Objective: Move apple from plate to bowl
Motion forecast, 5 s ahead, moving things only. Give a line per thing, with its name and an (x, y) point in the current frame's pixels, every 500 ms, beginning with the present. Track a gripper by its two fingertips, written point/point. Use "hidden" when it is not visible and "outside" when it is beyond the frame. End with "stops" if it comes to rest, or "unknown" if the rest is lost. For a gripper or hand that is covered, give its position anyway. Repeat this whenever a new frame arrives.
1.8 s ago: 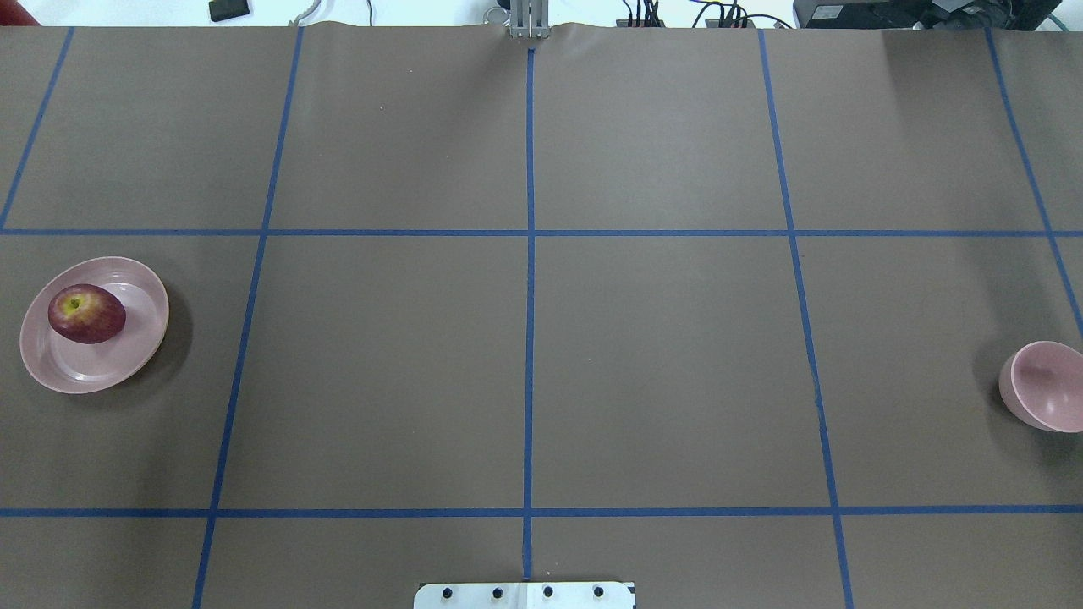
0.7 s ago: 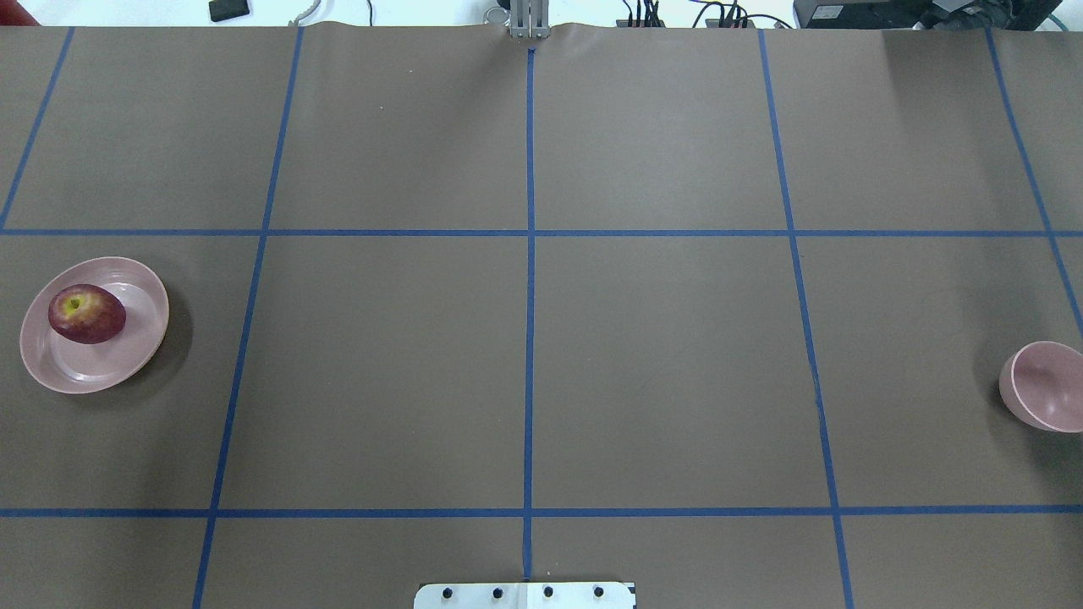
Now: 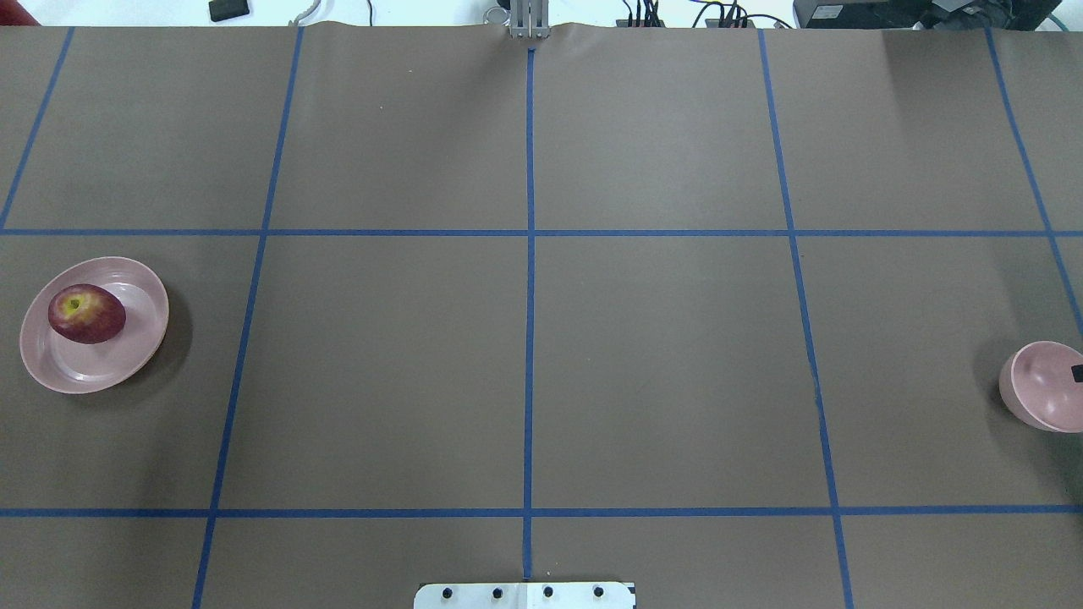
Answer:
pink bowl: (1047, 386) (1041, 389) (1032, 379) (1016, 342) (904, 272) (676, 238) (554, 284) (528, 312) stops
robot's right gripper: (1075, 371)/outside (1059, 388)/outside (1067, 386)/(1069, 386) (1031, 327)/(1033, 327) (896, 237)/(898, 238) (692, 245)/(695, 246) (579, 309)/(582, 310) (564, 328)/(567, 328) (553, 324)/(572, 330) (552, 267)/(614, 287) (651, 182)/(716, 194)

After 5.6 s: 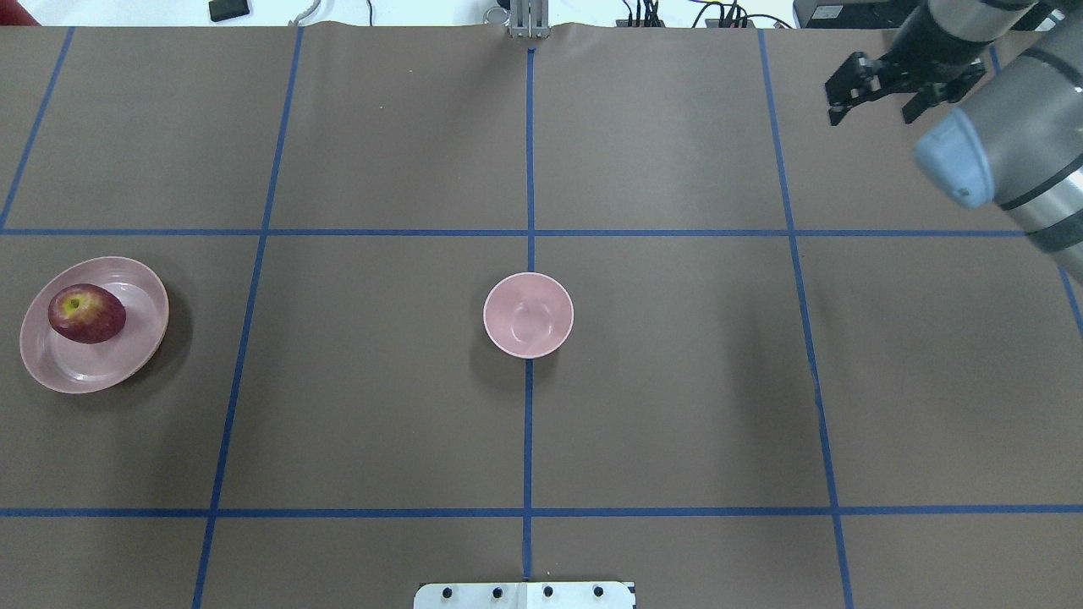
red apple: (86, 313) (86, 313) (86, 313) (86, 313) (87, 313) (88, 315) (96, 313) (154, 280) (247, 232) (368, 262) (494, 296)
robot's left gripper: outside outside outside/(53, 267) (41, 284)/(99, 296) (60, 306)/(117, 321) (70, 319)/(124, 333) (84, 316)/(130, 329) (135, 278)/(181, 289) (246, 239)/(298, 244) (402, 275)/(459, 274) (508, 311)/(563, 308)
robot's right gripper: (907, 119)/(974, 111) outside outside outside stops

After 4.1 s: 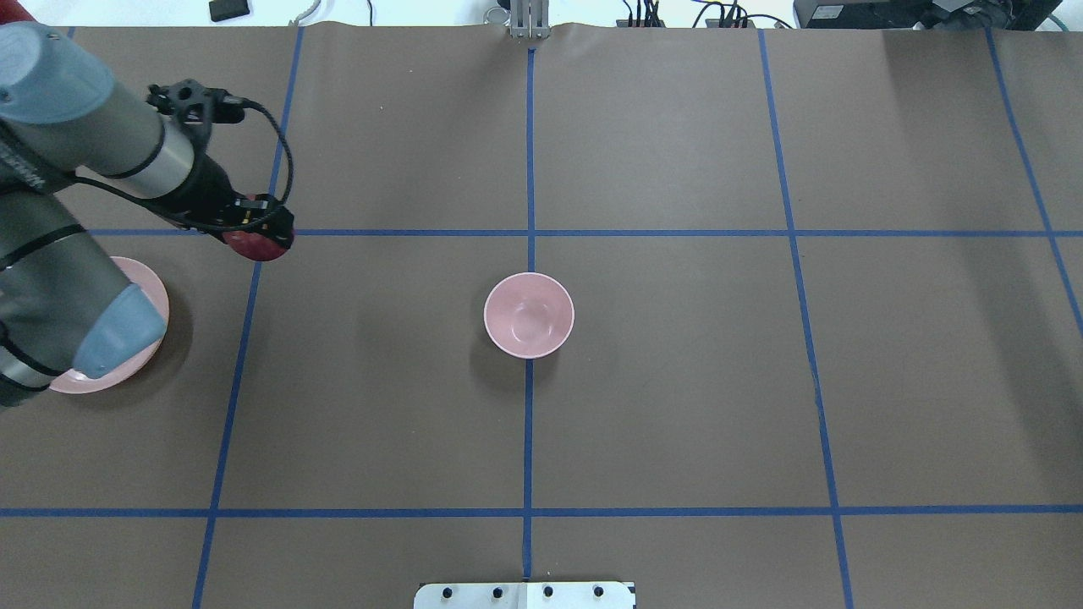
red apple: (255, 232) (382, 266) (508, 300) (535, 311) stops
robot's left gripper: (264, 242)/(317, 246) (419, 279)/(476, 277) (510, 313)/(565, 310) (509, 320)/(562, 318) (509, 321)/(563, 318) (503, 318)/(568, 315) (421, 298)/(488, 300) (156, 224)/(227, 243) outside outside outside

